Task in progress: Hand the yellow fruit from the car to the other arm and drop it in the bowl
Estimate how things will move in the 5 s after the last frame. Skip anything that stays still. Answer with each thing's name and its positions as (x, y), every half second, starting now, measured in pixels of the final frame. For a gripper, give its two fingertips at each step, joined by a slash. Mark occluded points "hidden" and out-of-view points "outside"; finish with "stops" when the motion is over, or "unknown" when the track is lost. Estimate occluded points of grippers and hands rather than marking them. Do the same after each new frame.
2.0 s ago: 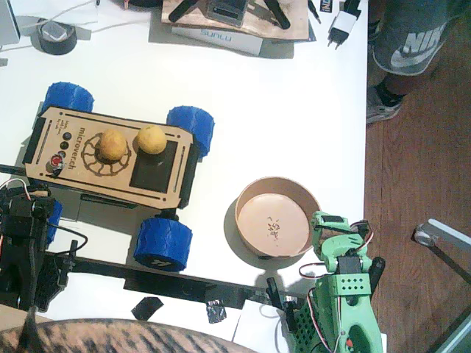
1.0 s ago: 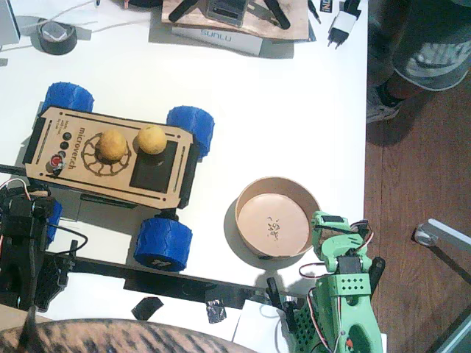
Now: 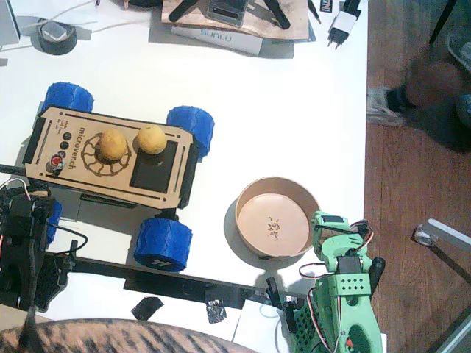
left gripper: (38, 191)/(40, 199) (39, 190)/(40, 197) (35, 156)/(38, 165) (57, 134)/(56, 147) (77, 123)/(73, 144) (86, 118)/(81, 146) (87, 116)/(88, 149) (98, 116)/(100, 149) (104, 113)/(106, 149) (109, 118)/(108, 151) (115, 124)/(110, 154)

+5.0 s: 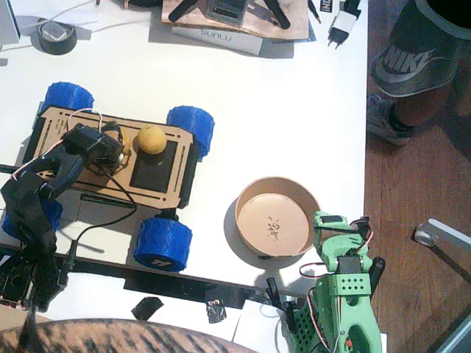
yellow fruit: (117, 140) (119, 142) (118, 150) (121, 147) (150, 180) (158, 211) (170, 229) (180, 235) (182, 238) (184, 241) (185, 241)
left gripper: (115, 124)/(110, 154) (119, 128)/(112, 154) (120, 136)/(114, 158) (118, 138)/(115, 157) (149, 171)/(144, 190) (159, 203)/(154, 220) (170, 221)/(167, 238) (180, 227)/(177, 244) (181, 230)/(179, 246) (183, 233)/(181, 249) (183, 233)/(181, 249)
right gripper: (318, 214)/(317, 222) (318, 214)/(317, 222) (318, 214)/(317, 222) (321, 213)/(319, 222) (314, 208)/(314, 217) (297, 209)/(300, 217) (271, 220)/(276, 221) (251, 231)/(258, 226) (236, 240)/(246, 230) (222, 249)/(234, 235) (205, 243)/(219, 230)

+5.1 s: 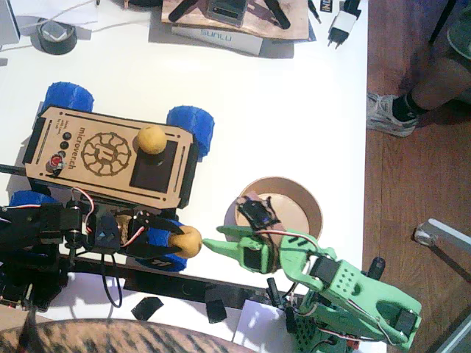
right gripper: (202, 241)/(216, 229) (190, 236)/(205, 225) (180, 240)/(198, 228) (178, 237)/(198, 226) (179, 234)/(197, 224) (180, 230)/(196, 222) (178, 230)/(197, 221) (175, 239)/(195, 232) (173, 240)/(191, 236) stops

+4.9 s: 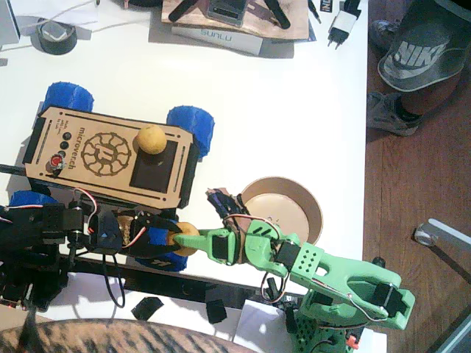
yellow fruit: (183, 239) (183, 239) (193, 237) (212, 212) (231, 188) (249, 181) (267, 186) (273, 196) (276, 199) (268, 207) (260, 215)
left gripper: (183, 232)/(181, 247) (183, 231)/(181, 247) (184, 216)/(182, 249) (174, 195)/(175, 245) (164, 173)/(169, 242) (126, 162)/(132, 221) (70, 158)/(76, 188) (60, 173)/(60, 190) (60, 180)/(59, 194) stops
right gripper: (173, 238)/(191, 235) (174, 238)/(191, 235) (185, 235)/(199, 235) (205, 208)/(218, 213) (226, 181)/(237, 190) (248, 172)/(256, 186) (270, 175)/(274, 193) (278, 183)/(280, 203) (282, 186)/(283, 206) (282, 181)/(283, 207) (285, 177)/(287, 206)

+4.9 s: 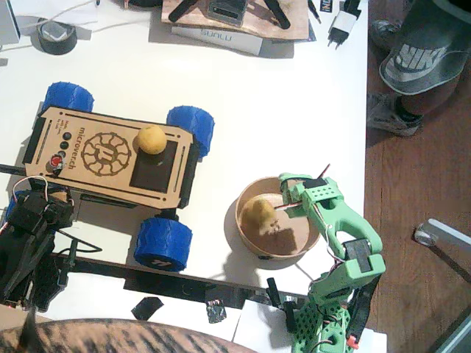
yellow fruit: (260, 214) (261, 221) (263, 227) (264, 234) stops
right gripper: (282, 176)/(283, 207) (299, 178)/(299, 205) (315, 180)/(315, 203) (332, 182)/(331, 201) (338, 188)/(336, 205) (345, 194)/(341, 209) (340, 199)/(336, 212) (332, 204)/(330, 216) (329, 205)/(327, 217) stops

